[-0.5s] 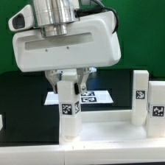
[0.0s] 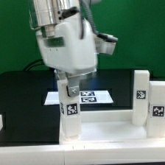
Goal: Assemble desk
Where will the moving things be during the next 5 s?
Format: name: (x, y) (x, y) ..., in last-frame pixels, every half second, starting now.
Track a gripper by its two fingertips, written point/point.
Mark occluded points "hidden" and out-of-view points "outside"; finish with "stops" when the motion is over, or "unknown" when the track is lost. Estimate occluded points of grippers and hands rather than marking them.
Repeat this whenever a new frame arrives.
white desk leg with markers: (70, 109) (70, 110) (71, 110) (71, 111) (71, 110) (71, 110) (72, 111) (73, 111) (72, 111) (69, 110) (71, 112)
gripper: (68, 93)/(72, 96) (74, 93)/(70, 97) (62, 92)/(76, 97) (53, 94)/(85, 94) (62, 94)/(74, 95) (72, 92)/(72, 96) (74, 92)/(73, 97) (68, 93)/(88, 98) (60, 96)/(89, 98) (62, 94)/(72, 97) (73, 95)/(72, 100)

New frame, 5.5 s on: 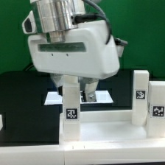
gripper: (65, 95)/(85, 101) (52, 98)/(86, 98) (58, 100)/(79, 100) (60, 99)/(72, 101) (60, 98)/(65, 101) (67, 97)/(62, 101) (69, 96)/(81, 104) (57, 98)/(86, 102) (62, 100)/(78, 102) (70, 98)/(72, 103) (72, 99)/(68, 103)

